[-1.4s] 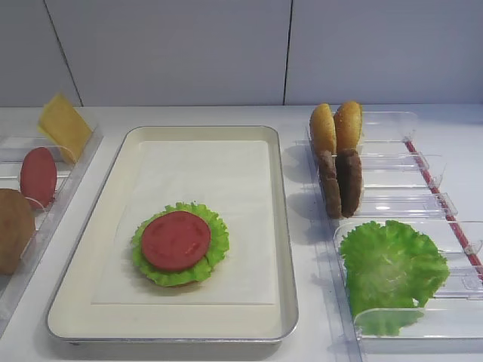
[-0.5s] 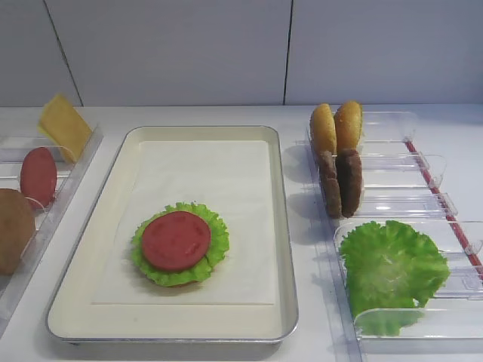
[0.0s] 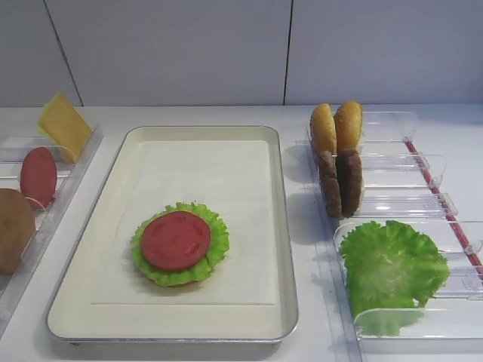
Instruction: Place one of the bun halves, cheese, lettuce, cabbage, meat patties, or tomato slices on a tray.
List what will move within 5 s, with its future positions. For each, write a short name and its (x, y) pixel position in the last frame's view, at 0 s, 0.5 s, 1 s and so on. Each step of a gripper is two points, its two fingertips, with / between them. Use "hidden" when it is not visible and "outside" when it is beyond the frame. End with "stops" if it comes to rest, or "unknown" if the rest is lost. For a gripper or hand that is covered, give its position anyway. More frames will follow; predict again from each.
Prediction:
brown meat patty: (329, 184) (329, 184) (329, 184) (329, 184) (329, 184) (329, 184) (329, 184) (329, 184) (329, 184) (333, 179) (296, 178)
robot's right gripper: outside outside (414, 32)/(469, 24) (311, 105)/(370, 88) (295, 140)/(344, 128) (294, 154)/(334, 142) (300, 158)/(337, 147) (300, 169)/(335, 158) (309, 174)/(332, 166) (318, 171)/(331, 167) (310, 127)/(324, 124)

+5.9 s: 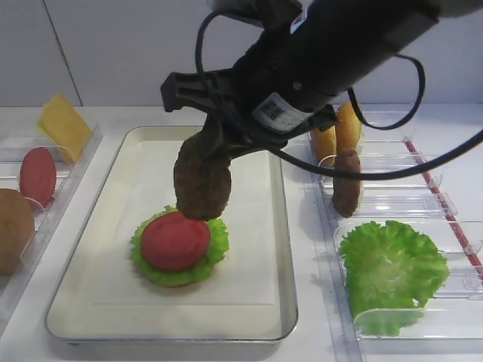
brown meat patty: (202, 176) (168, 190) (169, 202) (171, 213) (172, 220) (172, 222) (171, 224) (169, 220) (171, 225) (172, 231) (176, 236)
robot's right gripper: (196, 152)/(210, 153) (169, 165)/(181, 169) (176, 192)/(186, 196) (168, 201)/(177, 206) (180, 193)/(188, 199) (182, 201)/(190, 207) (181, 197)/(189, 204) (180, 192)/(188, 199) (181, 197)/(188, 204) (182, 206)/(190, 212) (173, 193)/(206, 217)

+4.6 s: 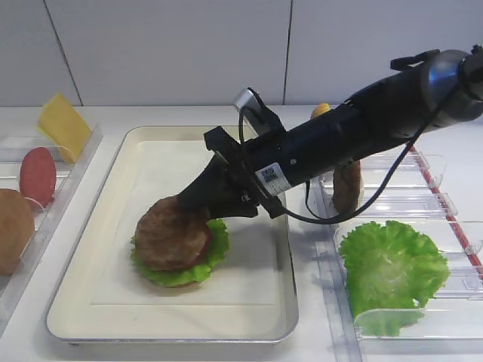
robot's right gripper: (180, 204)/(192, 214) (178, 188)/(211, 212) (222, 177)/(258, 175) (302, 87)/(349, 69) (369, 83)/(427, 62) (436, 158)/outside outside outside stops

